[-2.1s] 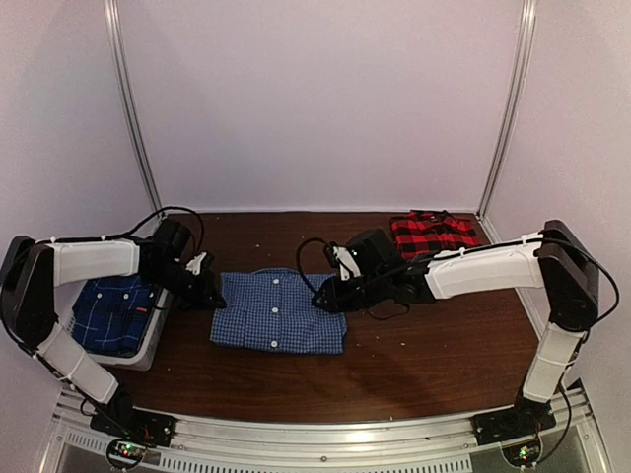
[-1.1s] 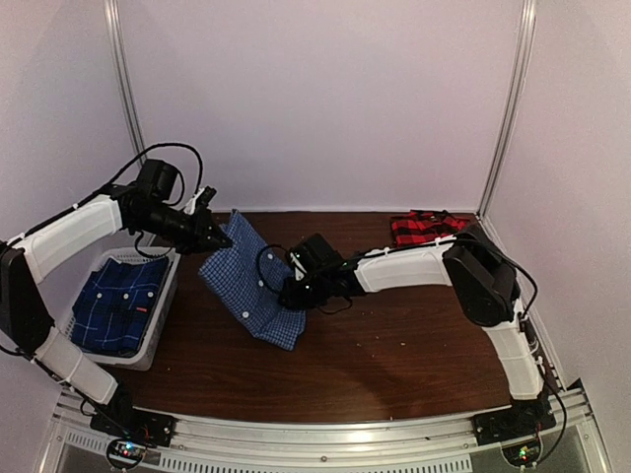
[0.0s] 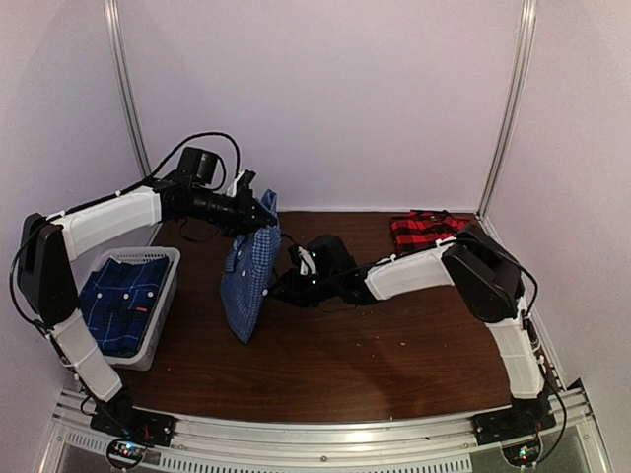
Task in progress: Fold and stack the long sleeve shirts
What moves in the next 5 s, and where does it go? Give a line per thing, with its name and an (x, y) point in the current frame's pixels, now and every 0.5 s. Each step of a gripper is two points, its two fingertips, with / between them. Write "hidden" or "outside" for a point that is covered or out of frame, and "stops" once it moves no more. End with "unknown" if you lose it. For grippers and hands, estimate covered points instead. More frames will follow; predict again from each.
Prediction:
blue checked shirt: (250, 268) (293, 285) (313, 299) (314, 300) (313, 300) (311, 303) (311, 319) stops
robot's left gripper: (276, 224)/(276, 223) (339, 251)/(344, 248) (334, 270)/(349, 265) (248, 297)/(263, 293) (244, 314)/(253, 311) (263, 324)/(264, 324) (250, 346)/(259, 343) (231, 319)/(243, 315) (246, 301)/(253, 298) (256, 294)/(257, 294) (257, 292)/(258, 292)
robot's right gripper: (269, 292)/(277, 295) (363, 251)/(375, 258) (382, 279)/(398, 284) (365, 312)/(379, 313) (364, 318)/(376, 318) (363, 329)/(370, 329) (369, 346)/(379, 345) (372, 302)/(388, 302) (360, 284)/(373, 285) (355, 286)/(363, 287) (363, 280)/(363, 280)

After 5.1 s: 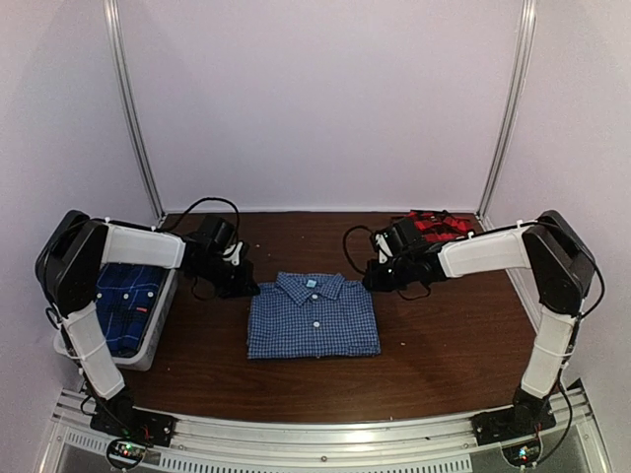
blue checked shirt: (314, 317) (312, 316) (312, 315) (312, 315) (293, 303) (273, 290) (260, 282) (260, 282) (253, 285) (249, 285) (246, 284)
robot's left gripper: (258, 292)/(258, 292) (251, 283)/(258, 281) (273, 269)/(284, 267) (314, 305)/(324, 302) (304, 304)/(313, 302) (258, 277)/(266, 276) (279, 254)/(287, 253) (319, 284)/(327, 283) (314, 296)/(322, 295) (305, 300)/(314, 299) (304, 274)/(313, 273)
robot's right gripper: (365, 282)/(365, 282) (367, 286)/(377, 287) (361, 275)/(371, 275) (364, 317)/(372, 317) (367, 306)/(378, 306) (389, 281)/(402, 283) (407, 278)/(420, 281) (410, 262)/(427, 266) (411, 241)/(435, 246) (413, 242)/(435, 244) (413, 248)/(431, 248)

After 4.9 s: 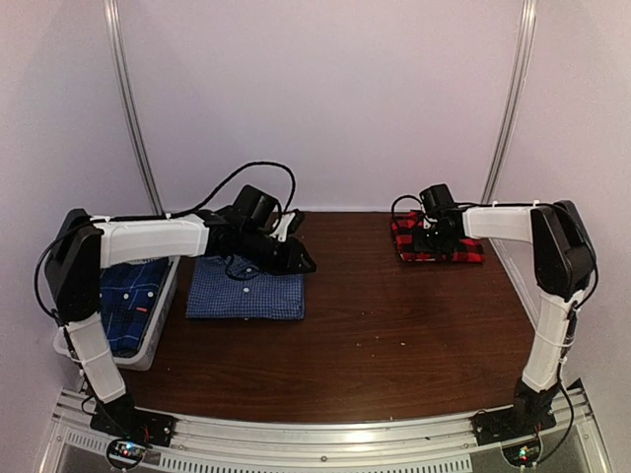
red and black plaid shirt: (436, 236) (436, 236) (436, 237) (418, 255) (386, 285) (374, 293) stops
robot's left gripper: (307, 271)/(315, 270) (291, 288)/(300, 287) (289, 292)/(298, 290) (285, 292)/(294, 291) (281, 290)/(289, 289) (278, 289)/(286, 288) (271, 286)/(280, 284) (251, 273)/(260, 270) (241, 269)/(250, 267) (230, 272)/(240, 270) (225, 269)/(236, 267)
robot's right gripper: (415, 246)/(432, 247) (405, 256)/(420, 255) (405, 261)/(414, 260) (403, 273)/(403, 273) (353, 320)/(353, 320) (329, 314)/(331, 314) (313, 313)/(326, 315) (282, 277)/(302, 280) (287, 286)/(308, 289) (292, 288)/(305, 289) (295, 285)/(307, 286)

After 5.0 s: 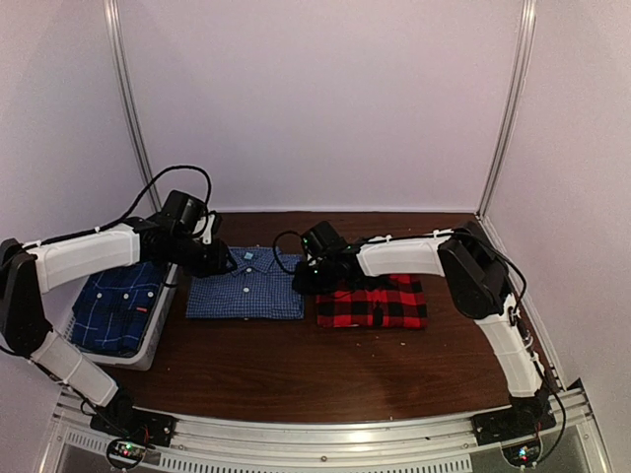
blue checked shirt: (246, 284) (253, 283) (264, 280) (266, 279) (266, 279) (266, 277) (264, 269) (281, 259) (314, 251) (363, 273) (378, 283)
robot's left gripper: (225, 269)/(236, 267) (221, 273)/(232, 271) (213, 281)/(226, 279) (211, 282)/(227, 279) (207, 285)/(226, 282) (226, 282)/(228, 282) (228, 255)/(229, 255) (228, 239)/(229, 239) (274, 240)/(275, 240) (326, 266)/(327, 265) (339, 263)/(340, 263)
robot's right gripper: (295, 285)/(307, 286) (303, 286)/(303, 286) (320, 280)/(320, 280) (319, 280)/(319, 280) (318, 281)/(319, 281) (317, 281)/(318, 281) (307, 271)/(307, 271) (308, 245)/(308, 245) (356, 235)/(356, 235) (415, 263)/(415, 263) (427, 262)/(428, 262)

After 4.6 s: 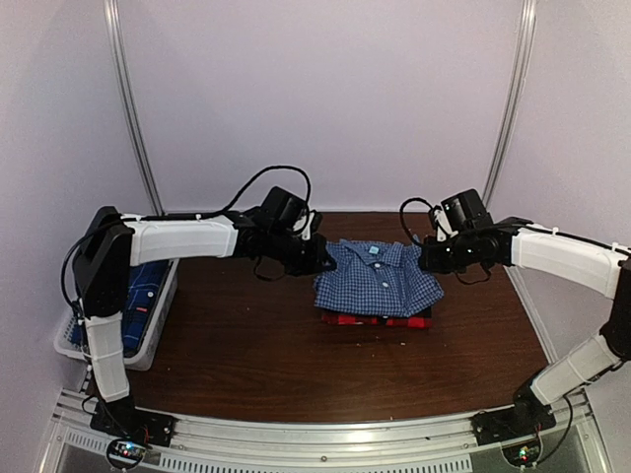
blue checked shirt: (377, 279) (378, 285) (379, 287) (379, 287) (379, 287) (379, 287) (379, 287) (419, 298) (459, 309) (474, 315) (475, 315)
red and black plaid shirt: (376, 293) (376, 293) (376, 293) (376, 293) (376, 293) (376, 293) (376, 293) (416, 303) (457, 315) hidden hidden
robot's left gripper: (333, 267)/(334, 266) (338, 268)/(339, 267) (321, 290)/(332, 288) (296, 276)/(323, 271) (253, 247)/(289, 239) (233, 246)/(269, 238) (233, 250)/(269, 242) (236, 254)/(272, 247) (243, 259)/(278, 253) (247, 261)/(281, 254) (249, 259)/(283, 252)
robot's right gripper: (421, 262)/(421, 262) (426, 270)/(427, 270) (432, 288)/(446, 289) (401, 259)/(436, 261) (324, 251)/(359, 250) (283, 261)/(315, 260) (286, 283)/(317, 282) (323, 282)/(354, 286) (383, 282)/(412, 294) (413, 297)/(441, 312) (403, 292)/(434, 303)

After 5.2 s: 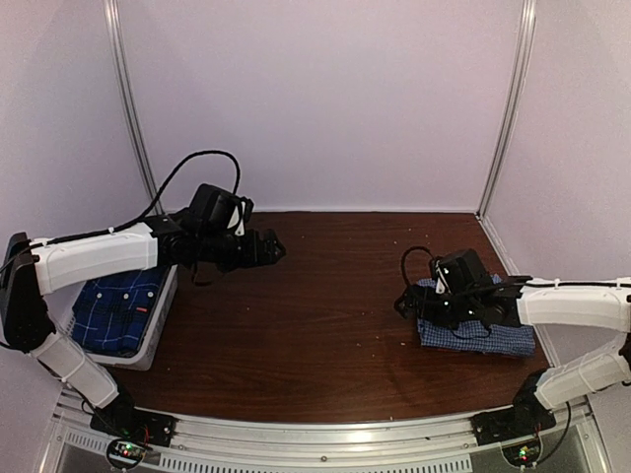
blue checked shirt: (475, 315) (474, 317) (473, 317) (472, 316) (487, 328) stops
robot's left gripper: (250, 258)/(284, 251) (251, 259)/(285, 251) (251, 259)/(285, 251) (251, 259)/(285, 251) (251, 259)/(285, 251) (252, 260)/(286, 252) (253, 256)/(287, 249) (249, 245)/(281, 240) stops
robot's right gripper: (395, 305)/(428, 315) (390, 333)/(424, 339) (371, 276)/(405, 282) (379, 283)/(412, 289) (396, 301)/(429, 306) (397, 267)/(430, 275) (385, 238)/(416, 247) (382, 218)/(412, 227) (388, 214)/(418, 224) (401, 205)/(432, 217) (403, 206)/(435, 218)

